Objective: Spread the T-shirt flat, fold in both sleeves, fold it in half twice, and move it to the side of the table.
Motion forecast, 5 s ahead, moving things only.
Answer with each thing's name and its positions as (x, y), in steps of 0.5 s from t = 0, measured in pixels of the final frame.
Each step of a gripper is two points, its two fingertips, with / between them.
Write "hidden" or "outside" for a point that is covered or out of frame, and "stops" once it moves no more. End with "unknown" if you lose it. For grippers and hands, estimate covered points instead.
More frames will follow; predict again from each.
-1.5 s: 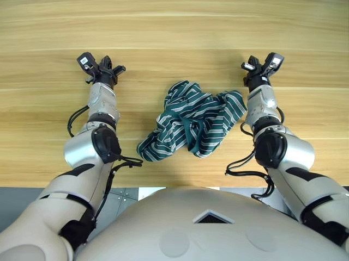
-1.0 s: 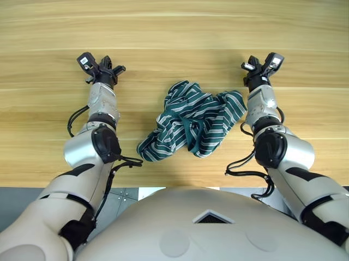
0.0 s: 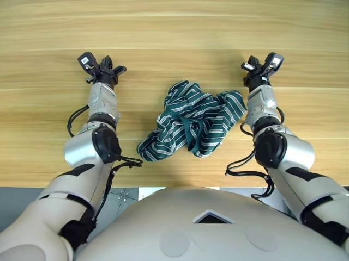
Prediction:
green striped T-shirt: (191, 121) (195, 118) (199, 116) (203, 113) (203, 113) (201, 112) (195, 96) (201, 84) (214, 83) (211, 83) (209, 83)
left gripper: (107, 57)/(109, 58) (125, 73)/(127, 74) (143, 89)/(144, 91) (161, 105)/(162, 107) (172, 132)/(172, 134) (166, 135)/(166, 137) (142, 95)/(142, 97) (115, 70)/(116, 73) (125, 60)/(126, 62) (161, 71)/(162, 73) (179, 73)/(179, 75)
right gripper: (253, 57)/(251, 58) (247, 69)/(245, 70) (240, 80)/(239, 82) (234, 92)/(233, 94) (232, 94)/(231, 96) (232, 96)/(231, 98) (241, 95)/(240, 97) (253, 91)/(252, 93) (255, 89)/(254, 91) (250, 89)/(249, 91) (246, 89)/(245, 91)

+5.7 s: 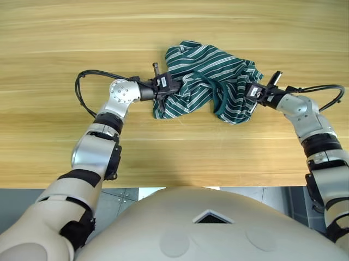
green striped T-shirt: (208, 83) (208, 81) (207, 79) (206, 79) (206, 79) (205, 81) (203, 86) (201, 90) (202, 95) (201, 99) (198, 101)
left gripper: (182, 84)/(183, 86) (182, 75)/(183, 77) (179, 70)/(180, 77) (172, 67)/(176, 76) (173, 65)/(178, 74) (174, 66)/(179, 76) (173, 66)/(178, 75) (172, 65)/(177, 74) (172, 65)/(177, 74) (171, 64)/(176, 74) (164, 42)/(171, 53)
right gripper: (244, 88)/(243, 90) (247, 82)/(246, 85) (248, 80)/(247, 82) (251, 54)/(250, 56) (210, 64)/(210, 66) (181, 112)/(182, 115) (181, 137)/(182, 139) (181, 81)/(181, 83) (179, 110)/(179, 112) (184, 130)/(184, 133) (193, 131)/(193, 133)

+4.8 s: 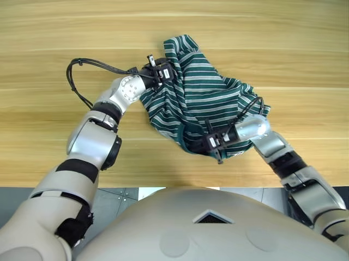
green striped T-shirt: (200, 102) (194, 99) (195, 99) (194, 99) (197, 88) (192, 86) (192, 86) (192, 86) (192, 86) (192, 86) (193, 47)
left gripper: (170, 64)/(175, 73) (155, 9)/(164, 22) (141, 69)/(146, 83) (146, 77)/(148, 91) (132, 76)/(135, 90) (131, 71)/(136, 90) (151, 106)/(152, 135) (158, 98)/(156, 128) (159, 108)/(156, 127) (155, 117)/(155, 120) (140, 23)/(141, 26)
right gripper: (189, 147)/(189, 149) (200, 107)/(200, 110) (237, 102)/(236, 104) (229, 108)/(228, 110) (254, 93)/(253, 96) (240, 83)/(240, 89) (229, 107)/(226, 127) (225, 118)/(223, 135) (232, 117)/(230, 132) (232, 124)/(232, 127) (255, 35)/(254, 38)

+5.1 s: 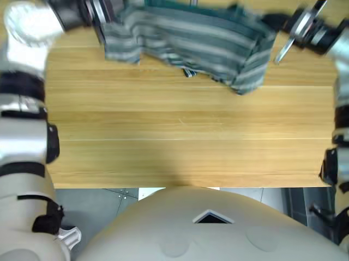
green striped T-shirt: (193, 39) (188, 24) (191, 161) (184, 5) (187, 95) (191, 184) (170, 67) (178, 18) (185, 36) (192, 71) (194, 85)
left gripper: (137, 4)/(138, 8) outside outside outside outside outside outside outside outside (153, 125)/(151, 150) (149, 104)/(148, 127)
right gripper: (260, 17)/(259, 21) outside outside outside outside outside outside outside outside (229, 138)/(229, 142) (238, 126)/(237, 130)

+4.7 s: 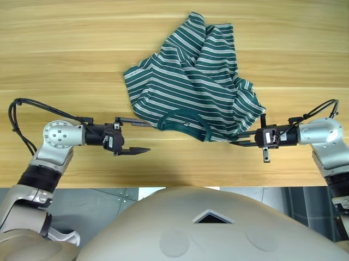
green striped T-shirt: (194, 85) (194, 85) (194, 85) (194, 86) (197, 94) (194, 105) (192, 109) (192, 108) (191, 107) (190, 105) (189, 104)
left gripper: (153, 125)/(151, 150) (146, 91)/(146, 111) (140, 68)/(143, 82) (142, 88)/(142, 92) (138, 109)/(138, 112) (132, 126)/(132, 128) (142, 93)/(142, 95) (158, 41)/(159, 44) (151, 45)/(152, 48) (143, 50)/(144, 52) (139, 51)/(140, 53)
right gripper: (229, 138)/(229, 142) (243, 118)/(243, 121) (252, 104)/(251, 106) (245, 111)/(245, 113) (259, 113)/(258, 115) (260, 118)/(259, 120) (241, 77)/(240, 79) (219, 25)/(218, 27) (219, 37)/(218, 39) (219, 50)/(218, 52) (223, 55)/(222, 57)

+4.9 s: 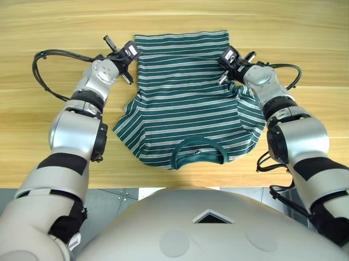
left gripper: (137, 53)/(139, 55) (145, 40)/(147, 42) (152, 52)/(152, 55) (156, 81)/(156, 84) (160, 88)/(160, 91) (160, 83)/(160, 85) (159, 83)/(159, 85) (140, 96)/(140, 103) (114, 119)/(114, 135) (115, 122)/(115, 138) (112, 118)/(111, 134)
right gripper: (220, 60)/(218, 62) (237, 37)/(235, 39) (242, 58)/(240, 60) (237, 109)/(236, 111) (218, 146)/(218, 148) (212, 149)/(212, 151) (216, 140)/(216, 142) (221, 128)/(221, 130) (227, 114)/(226, 116) (225, 116)/(225, 118) (224, 119)/(223, 121)

